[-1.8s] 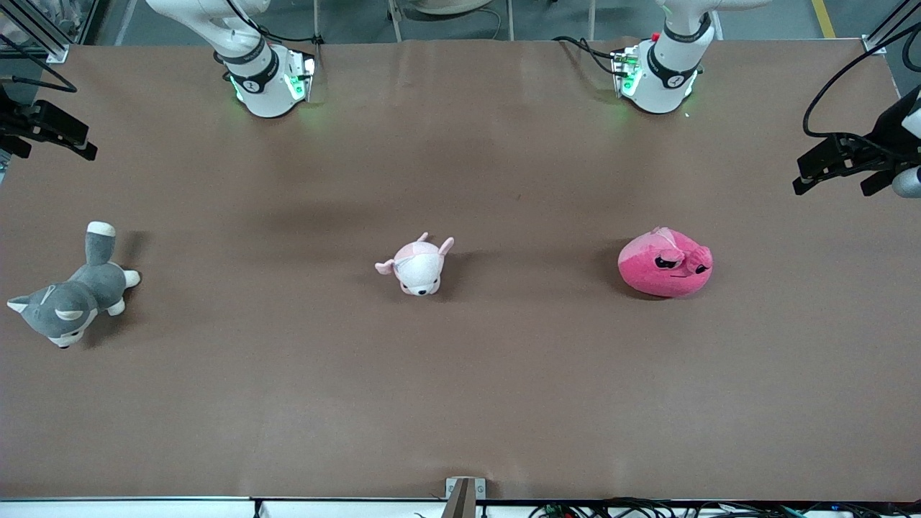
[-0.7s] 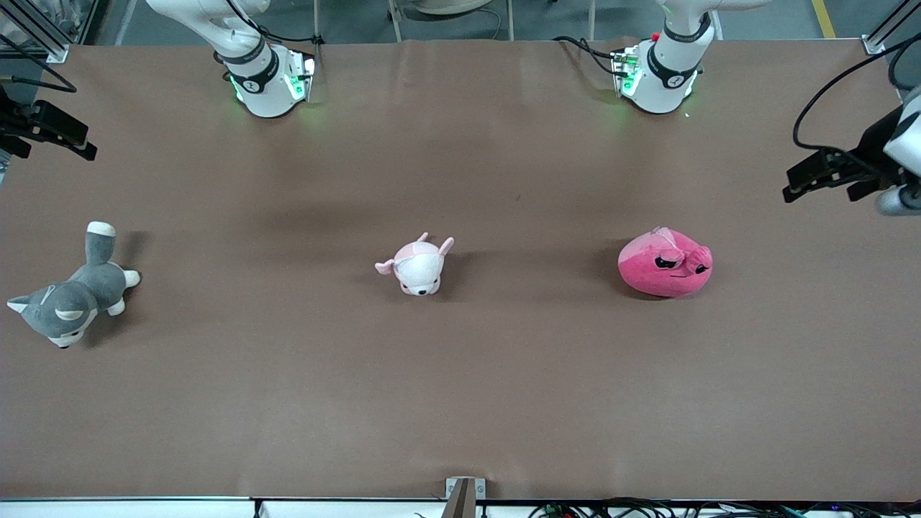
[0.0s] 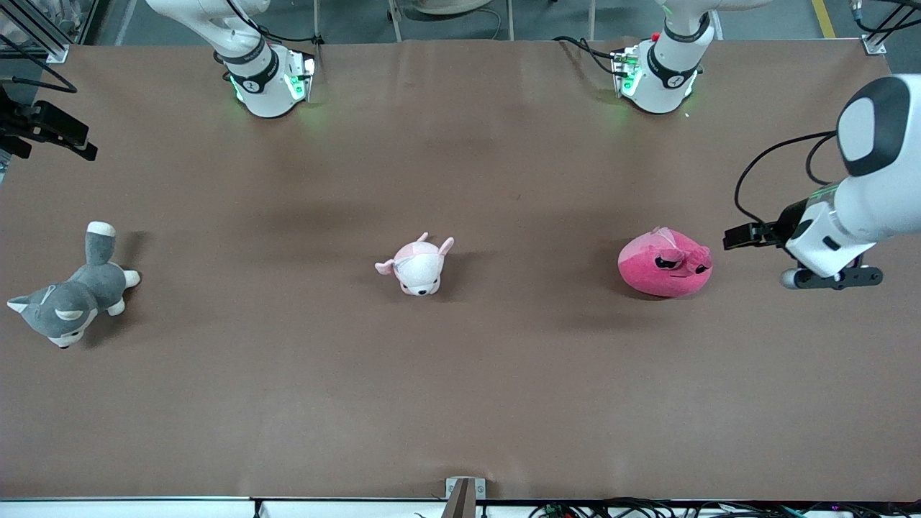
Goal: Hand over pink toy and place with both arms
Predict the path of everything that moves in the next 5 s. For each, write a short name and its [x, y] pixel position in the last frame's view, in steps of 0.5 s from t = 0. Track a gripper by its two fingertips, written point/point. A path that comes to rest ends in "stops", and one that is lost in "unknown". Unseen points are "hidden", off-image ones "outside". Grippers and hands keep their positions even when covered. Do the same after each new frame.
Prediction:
round bright pink plush toy: [665, 263] [665, 263] [665, 263] [665, 263] [662, 263] [652, 266] [595, 256] [498, 223] [466, 219] [445, 218] [446, 219]
robot's left gripper: [727, 245]/[775, 243] [703, 261]/[746, 257] [693, 262]/[732, 258] [690, 266]/[717, 263] [686, 266]/[692, 265] [683, 261]/[689, 260] [625, 244]/[631, 242] [516, 202]/[522, 201] [458, 199]/[464, 198] stops
robot's right gripper: [31, 152]/[92, 155] [31, 152]/[92, 154] [25, 152]/[87, 155] [25, 177]/[85, 181] [59, 220]/[112, 227] [136, 208]/[176, 235] [245, 193]/[270, 232] [336, 174]/[351, 221] [398, 162]/[412, 209] [413, 171]/[427, 216] [418, 189]/[425, 209]

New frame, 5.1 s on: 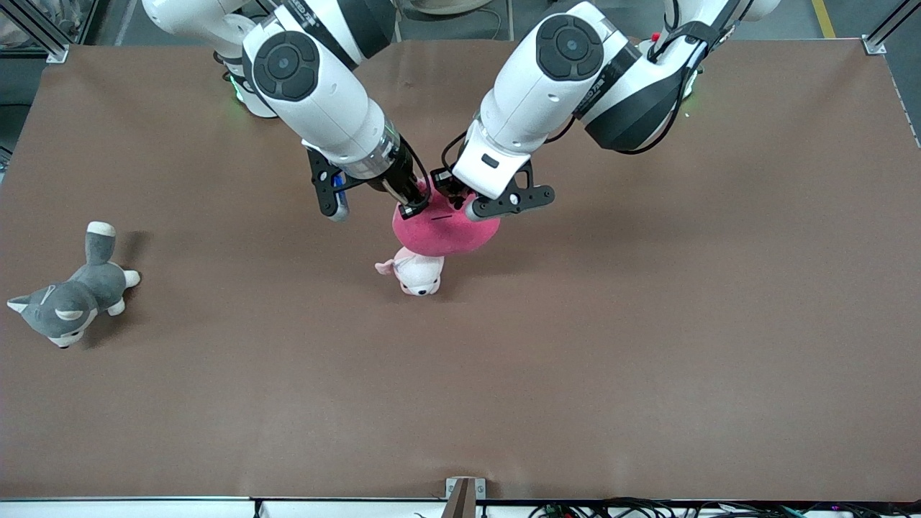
round bright pink plush toy: [446, 219] [443, 221] [384, 236] [326, 252] [268, 267] [260, 270] [253, 273] stops
robot's left gripper: [452, 198]/[458, 197] [449, 198]/[459, 196] [440, 198]/[485, 191] [549, 196]/[606, 191] [693, 172]/[756, 167] [763, 175]/[826, 170] [764, 168]/[827, 165] [766, 171]/[830, 168] [770, 171]/[834, 168] [778, 173]/[841, 169] [783, 173]/[846, 169]
robot's right gripper: [419, 194]/[423, 206] [417, 199]/[419, 207] [358, 225]/[361, 233] [264, 239]/[267, 246] [238, 251]/[241, 256] [227, 247]/[234, 257] [171, 255]/[202, 274] [94, 257]/[144, 262] [51, 255]/[107, 258] [45, 263]/[101, 265] [56, 239]/[113, 239]

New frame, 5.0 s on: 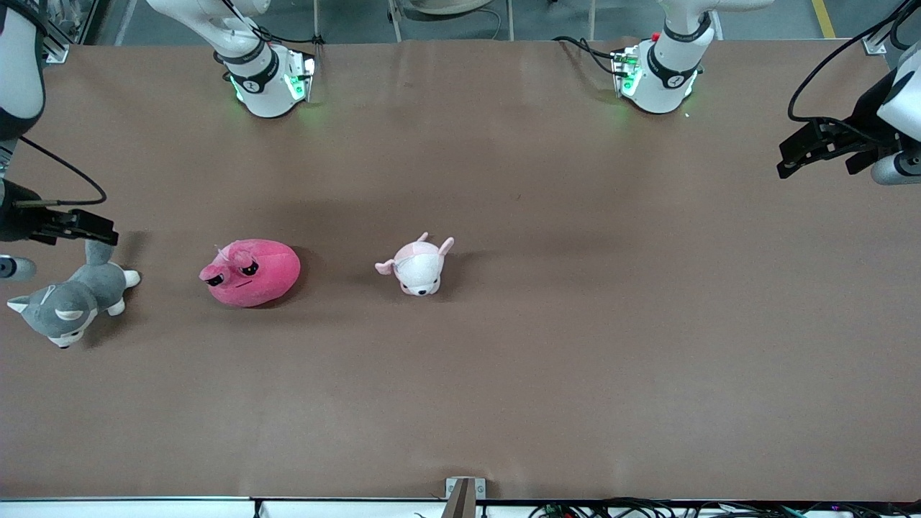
robot's right gripper: [56, 239]/[113, 240] [42, 198]/[101, 199] [31, 174]/[92, 175] [26, 165]/[88, 165] stops

